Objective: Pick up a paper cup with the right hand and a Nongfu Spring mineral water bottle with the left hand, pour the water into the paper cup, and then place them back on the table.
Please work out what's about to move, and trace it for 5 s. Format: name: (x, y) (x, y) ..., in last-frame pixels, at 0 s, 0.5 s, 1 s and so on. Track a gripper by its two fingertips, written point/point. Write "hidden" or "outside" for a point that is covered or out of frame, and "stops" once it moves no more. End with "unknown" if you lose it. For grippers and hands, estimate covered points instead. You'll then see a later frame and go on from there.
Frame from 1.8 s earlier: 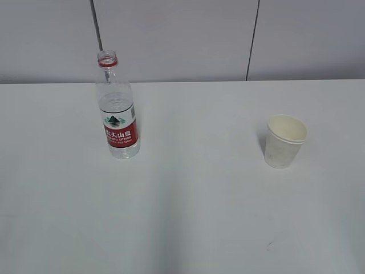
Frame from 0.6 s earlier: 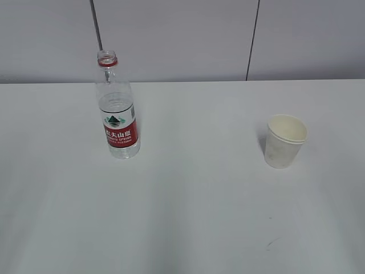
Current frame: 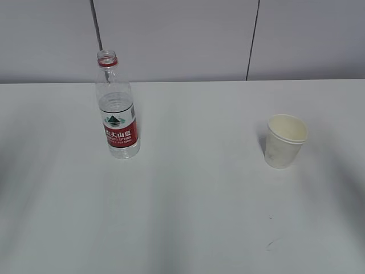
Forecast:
robot's left gripper: outside outside outside/(19, 80) (17, 81)/(40, 90) (17, 81)/(40, 90) (18, 85)/(41, 94) stops
robot's right gripper: outside (343, 112)/outside (328, 133)/(364, 128) (296, 139)/(328, 132) (301, 160)/(332, 156) (295, 162)/(326, 157) (286, 161)/(316, 156) (272, 152)/(299, 148) (269, 140)/(295, 136) (268, 143)/(294, 140) (269, 146)/(293, 143)

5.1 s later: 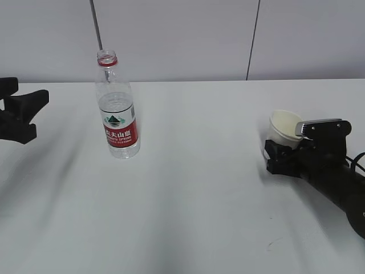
clear water bottle with red label: (117, 107) (117, 107) (117, 107) (117, 107) (115, 105) (115, 105) (115, 106) (111, 105) (108, 104) (104, 103) (102, 101)
white paper cup: (284, 137) (275, 140) (262, 144) (255, 147) (250, 149) (235, 149) (215, 147) (197, 144) (180, 142) (167, 138) (162, 137)
robot's left gripper: (20, 86)/(42, 95) (47, 104)/(68, 113) (69, 125)/(93, 136) (106, 118)/(129, 128) (115, 113)/(135, 120) (123, 115)/(134, 121) (122, 114)/(133, 122) (113, 110)/(123, 122) (107, 102)/(115, 117) (106, 100)/(112, 116) (101, 94)/(107, 110)
robot's right gripper: (269, 146)/(292, 143) (260, 150)/(281, 144) (246, 155)/(265, 147) (241, 158)/(259, 149) (238, 161)/(256, 150) (224, 163)/(239, 150) (203, 162)/(215, 148) (188, 165)/(199, 152) (172, 151)/(183, 138) (155, 148)/(165, 134) (156, 151)/(166, 136)

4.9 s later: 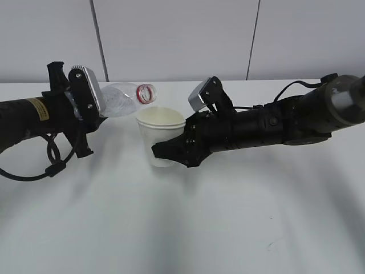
clear water bottle with red label: (102, 102) (100, 99) (99, 96) (99, 94) (99, 93) (98, 91) (98, 90) stops
white paper cup: (161, 137) (162, 139) (163, 139) (161, 141) (159, 142) stops
robot's left gripper: (102, 96)/(107, 112) (101, 91)/(106, 108) (100, 84)/(104, 101) (100, 79)/(103, 96) (98, 77)/(101, 94) (96, 73)/(98, 90) (94, 72)/(96, 89) (94, 71)/(96, 88) stops
robot's right gripper: (156, 150)/(166, 136) (157, 152)/(167, 137) (157, 153)/(167, 138) (157, 153)/(167, 138) (154, 156)/(164, 141) stops

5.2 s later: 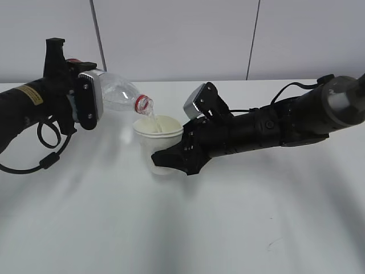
clear water bottle with red label: (98, 87) (98, 86) (98, 85) (99, 83) (103, 81) (96, 77) (89, 72) (82, 71) stops
white paper cup: (160, 145) (160, 145) (160, 144) (159, 139) (159, 137) (161, 131) (162, 124) (163, 121) (167, 118) (188, 104) (212, 98)
robot's left gripper: (94, 68)/(96, 85) (94, 68)/(96, 84) (93, 67)/(95, 83) (94, 66)/(97, 83) (96, 66)/(102, 83) (85, 69)/(97, 82) (85, 85)/(100, 91) (85, 88)/(101, 89) (86, 87)/(101, 88) (86, 87)/(101, 88) (86, 84)/(101, 85)
robot's right gripper: (155, 158)/(164, 142) (155, 158)/(164, 142) (155, 158)/(164, 142) (154, 152)/(163, 136) (154, 148)/(165, 133) (155, 141)/(167, 127) (155, 136)/(167, 122) (156, 132)/(168, 120) (161, 129)/(174, 116) (180, 112)/(195, 101) (212, 103)/(228, 95)

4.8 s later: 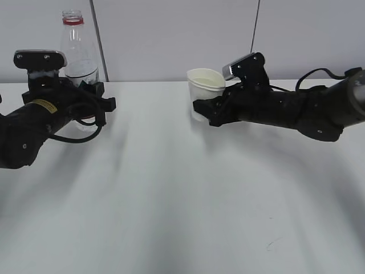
clear water bottle with red label: (81, 73) (84, 73) (87, 76) (90, 81) (90, 80) (90, 80) (90, 80) (90, 80) (90, 80) (93, 84) (95, 88)
white paper cup: (205, 95) (219, 102) (227, 110) (227, 115) stops
robot's left gripper: (86, 86)/(101, 87) (86, 84)/(101, 85) (92, 94)/(107, 96) (93, 94)/(107, 95) (93, 93)/(107, 95) (93, 93)/(107, 95) (93, 93)/(107, 95) (93, 93)/(108, 95) (93, 93)/(108, 95) (93, 92)/(108, 93) (98, 99)/(113, 100)
robot's right gripper: (198, 105)/(214, 95) (216, 106)/(232, 97) (217, 120)/(233, 111) (217, 123)/(233, 115) (219, 122)/(236, 114) (218, 122)/(238, 113) (218, 122)/(238, 113) (219, 129)/(239, 121) (224, 130)/(245, 122) (237, 133)/(260, 126) (244, 132)/(268, 124)

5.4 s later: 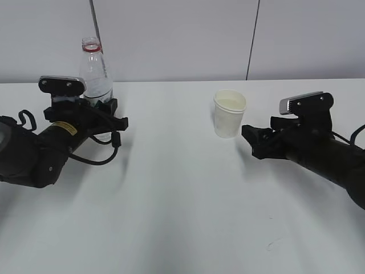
robot's left gripper: (101, 102)/(115, 104) (97, 103)/(120, 106) (92, 94)/(116, 97) (82, 87)/(108, 91) (69, 99)/(97, 103) (45, 149)/(75, 153) outside/(23, 213) outside outside outside outside
robot's right gripper: (246, 131)/(270, 124) (247, 130)/(271, 123) (248, 130)/(273, 123) (257, 122)/(282, 114) (276, 134)/(304, 126) (318, 169)/(354, 166) (346, 198)/outside (334, 201)/outside (338, 190)/outside outside outside

